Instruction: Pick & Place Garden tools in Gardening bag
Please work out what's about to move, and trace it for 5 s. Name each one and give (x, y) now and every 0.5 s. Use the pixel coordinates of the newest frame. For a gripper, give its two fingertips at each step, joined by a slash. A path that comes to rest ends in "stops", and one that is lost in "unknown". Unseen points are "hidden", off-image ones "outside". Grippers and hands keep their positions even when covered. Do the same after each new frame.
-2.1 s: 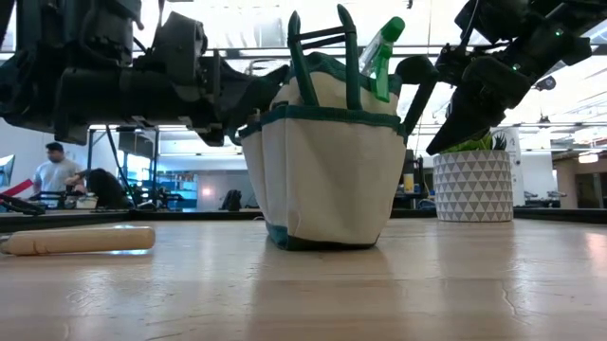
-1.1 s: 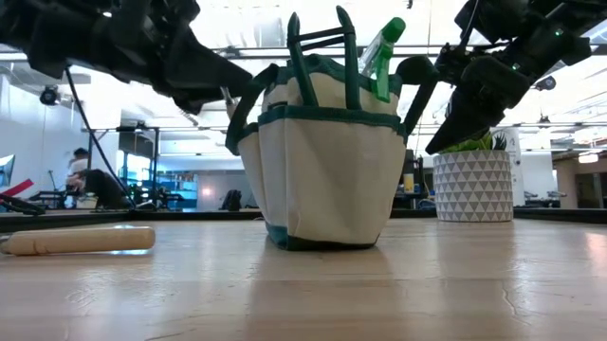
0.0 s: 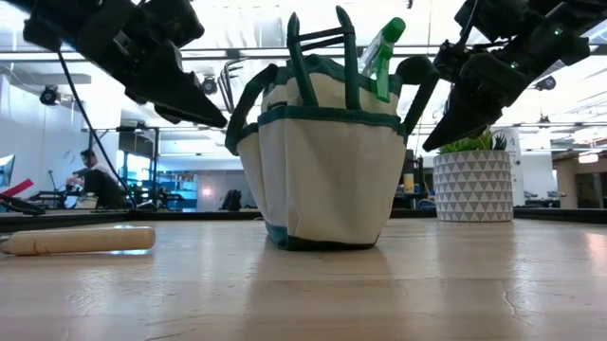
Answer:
wooden-handled garden trowel: (74, 241) (74, 241) (74, 241) (74, 241) (74, 241) (74, 241) (76, 241) (59, 237) (73, 187) (148, 117) (199, 65)
robot's left gripper: (225, 125)/(219, 117) (122, 129)/(104, 106) (79, 148)/(61, 133) (96, 208)/(75, 202) (136, 206)/(122, 204) (145, 227)/(133, 228) (137, 248)/(126, 251) (120, 250)/(110, 251) (143, 183)/(136, 180) (236, 69)/(232, 63) (262, 5)/outside

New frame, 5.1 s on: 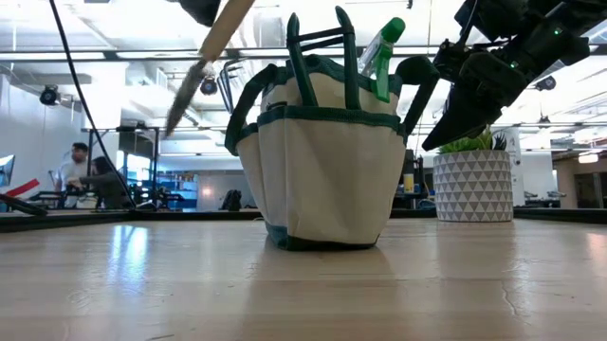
wooden-handled garden trowel: (208, 55) (230, 34) (223, 40) (237, 47) (247, 55) (249, 67) (249, 80) (260, 91) (273, 102) (278, 114) hidden
metal-tined hand rake: (241, 121) (241, 121) (241, 121) (241, 121) (241, 121) (240, 122) (238, 123) (253, 126) (261, 128) (259, 128) hidden
robot's left gripper: outside outside outside outside outside outside outside (280, 14)/(279, 8) (294, 39)/(294, 34) (297, 56)/(298, 53) (298, 70)/(301, 68)

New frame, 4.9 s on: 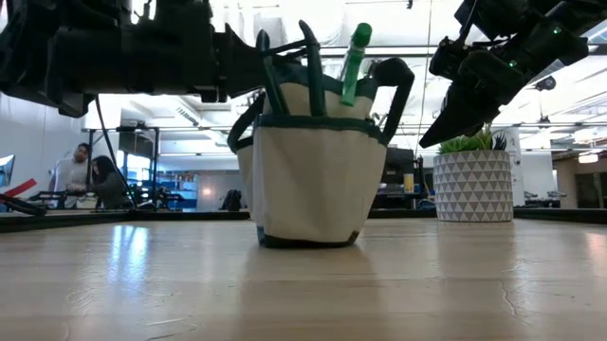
robot's left gripper: (297, 72)/(300, 70) (298, 69)/(300, 67) (295, 73)/(302, 64) (292, 59)/(298, 49) (263, 37)/(262, 18) (235, 46)/(229, 30) (202, 62)/(195, 53) (172, 107)/(171, 106) (154, 116)/(153, 116) (146, 121)/(146, 121) (145, 111)/(144, 111)
robot's right gripper: (421, 145)/(421, 145) (421, 145)/(421, 145) (421, 145)/(421, 145) (421, 145)/(421, 146) (421, 145)/(421, 146) (421, 145)/(421, 146) (421, 145)/(421, 146) (421, 145)/(421, 146) (414, 134)/(414, 134) (408, 112)/(408, 112) (450, 71)/(450, 72)

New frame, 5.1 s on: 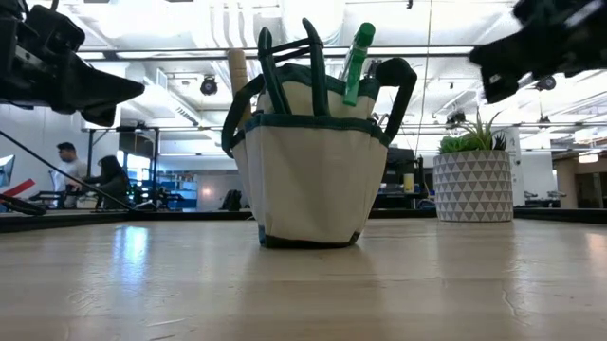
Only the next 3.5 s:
robot's right gripper: (465, 60)/(464, 60) (491, 78)/(490, 79) (486, 102)/(486, 103) stops

